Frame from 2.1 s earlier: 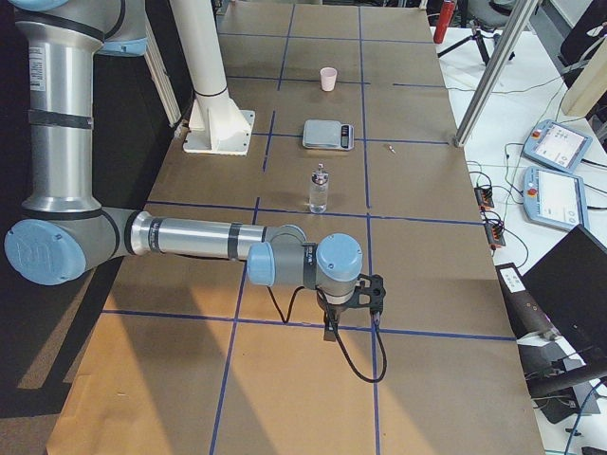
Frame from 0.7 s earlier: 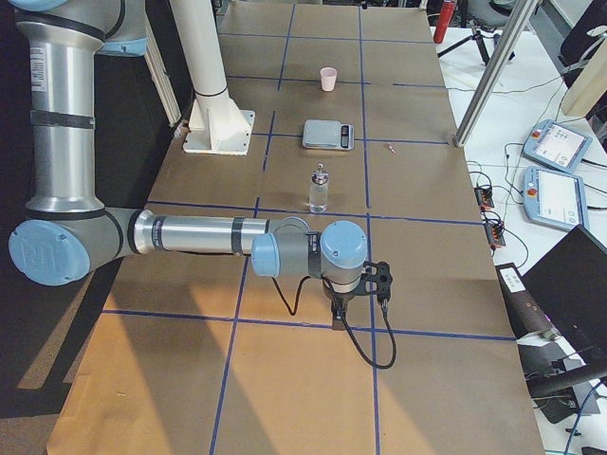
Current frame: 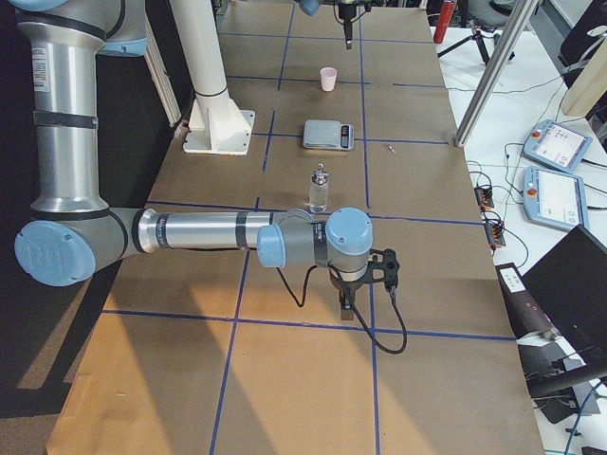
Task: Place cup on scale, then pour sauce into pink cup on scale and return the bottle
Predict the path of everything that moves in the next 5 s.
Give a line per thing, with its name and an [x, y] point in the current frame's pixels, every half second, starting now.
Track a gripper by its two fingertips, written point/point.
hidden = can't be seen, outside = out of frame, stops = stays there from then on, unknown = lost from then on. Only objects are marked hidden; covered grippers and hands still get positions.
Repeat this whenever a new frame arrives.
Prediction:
pink cup: [328, 79] [328, 79] [328, 79] [328, 79] [330, 78] [333, 77] [333, 84] [329, 101] [325, 118] hidden hidden
robot's left gripper: [342, 53]/[344, 59] [329, 65]/[333, 73] [325, 67]/[329, 75] [324, 70]/[327, 78] [325, 75]/[325, 76] [330, 69]/[330, 69] [329, 88]/[329, 88] [319, 109]/[319, 109] [318, 117]/[319, 118] [316, 113]/[320, 118] [321, 85]/[328, 94]
robot's right gripper: [347, 276]/[347, 310] [348, 274]/[349, 308] [349, 273]/[351, 306] [349, 273]/[351, 306] [349, 272]/[351, 306] [350, 269]/[351, 303] [350, 269]/[351, 302] [351, 267]/[352, 301] [351, 266]/[353, 299] [351, 261]/[353, 295] [338, 223]/[338, 254]

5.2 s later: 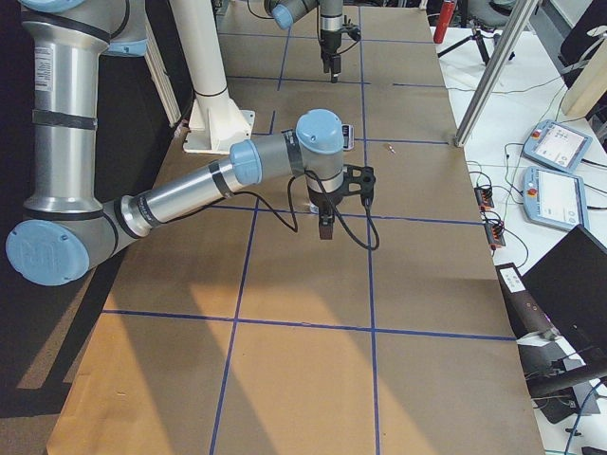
clear glass sauce bottle with metal spout: [319, 191] [319, 191] [319, 191] [319, 191] [319, 191] [319, 191] [320, 191] [320, 191] [328, 179] [338, 165] [347, 151]
robot's left gripper: [330, 69]/[337, 78] [346, 41]/[350, 50] [358, 16]/[358, 27] [361, 7]/[358, 19] [360, 10]/[354, 22] [362, 10]/[356, 22] stops
robot's right gripper: [325, 195]/[323, 224] [312, 165]/[306, 189] [300, 161]/[294, 183] [301, 170]/[297, 189] [309, 175]/[306, 194] [314, 182]/[313, 200] [322, 183]/[321, 200] [325, 186]/[324, 203] [332, 182]/[332, 194] [346, 162]/[349, 173] [352, 145]/[360, 152]

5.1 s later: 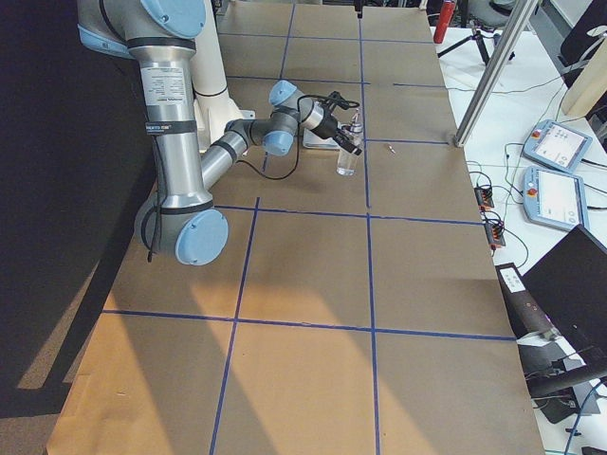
clear glass sauce bottle with metal spout: [349, 148] [345, 144] [340, 140] [337, 134] [340, 126] [341, 121] [340, 124] [338, 126] [332, 125] stops
robot's right gripper: [351, 146]/[360, 151] [345, 142]/[352, 137] [338, 141]/[345, 132] [340, 138]/[346, 126] [344, 131]/[348, 116] [346, 128]/[350, 111] [346, 127]/[350, 110] [341, 132]/[346, 117] [337, 131]/[342, 121] [332, 121]/[337, 117] [334, 125]/[338, 127]

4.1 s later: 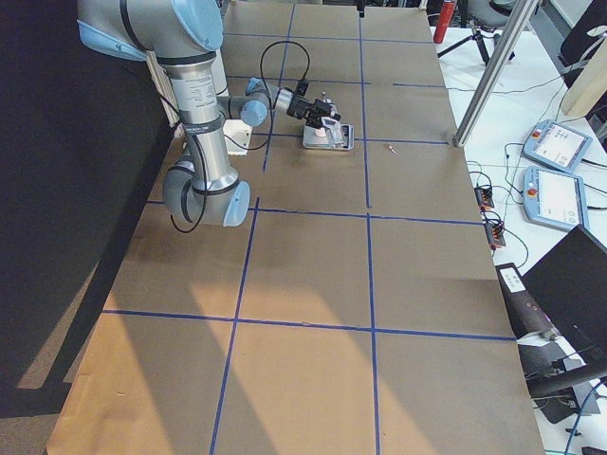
clear glass sauce bottle with metal spout: [330, 125] [330, 128] [331, 130] [331, 144] [332, 160] [333, 173] [331, 184] [330, 192] stops
robot's right gripper: [335, 129]/[341, 120] [331, 121]/[336, 118] [335, 128]/[338, 132] [337, 145]/[339, 153] [340, 158]/[338, 170] [342, 175]/[338, 188] [341, 185]/[336, 198] [338, 190]/[334, 203] [337, 192]/[332, 204] [336, 189]/[329, 206] [327, 183]/[320, 201]

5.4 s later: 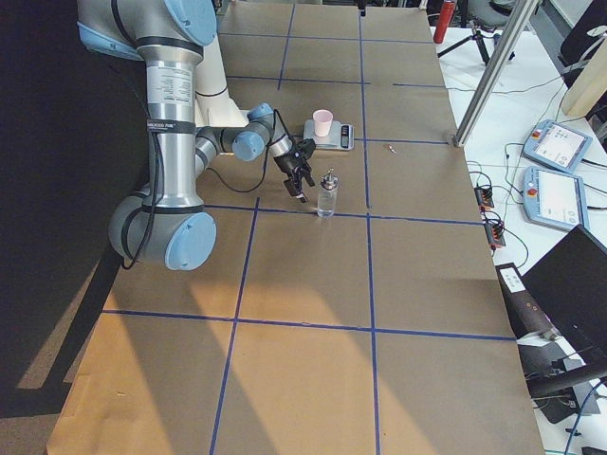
robot's left gripper: [368, 7]/[363, 19] [368, 7]/[363, 19] [367, 7]/[362, 18] [368, 4]/[363, 15] outside outside outside outside stops
robot's right gripper: [314, 188]/[307, 202] [298, 176]/[294, 190] [311, 184]/[314, 206] [328, 238]/[338, 268] [332, 277]/[342, 309] [338, 297]/[345, 331] [343, 294]/[350, 328] stops

